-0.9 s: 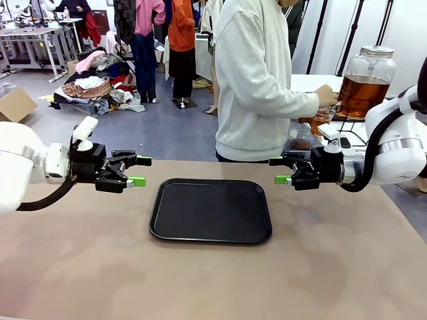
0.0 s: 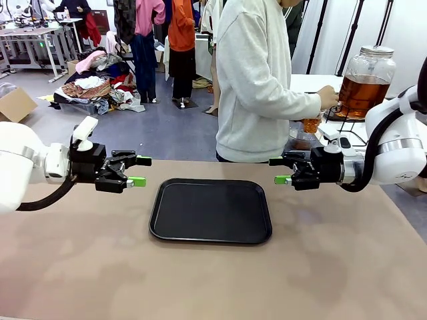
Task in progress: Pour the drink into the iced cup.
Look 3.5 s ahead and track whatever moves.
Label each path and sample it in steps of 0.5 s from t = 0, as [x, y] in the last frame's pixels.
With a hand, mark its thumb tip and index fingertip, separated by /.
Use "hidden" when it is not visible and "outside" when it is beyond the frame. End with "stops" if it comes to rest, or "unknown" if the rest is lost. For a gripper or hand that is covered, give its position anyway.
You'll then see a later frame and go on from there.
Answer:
clear plastic cup of tea: [312, 123] [314, 111] [317, 98] [320, 86] [329, 95] [330, 98] stops
hand on the left: [337, 102]/[338, 96] [330, 105]/[332, 103] [324, 108]/[326, 110] [318, 111]/[320, 117] [307, 118]/[310, 126] [296, 125]/[297, 132] [283, 135]/[282, 142] [286, 138]/[284, 143]
hand on the right: [305, 121]/[318, 117] [311, 107]/[321, 103] [318, 94]/[324, 90] [324, 80]/[327, 76] [333, 91]/[337, 88] [325, 94]/[328, 88] [308, 97]/[312, 87] outside

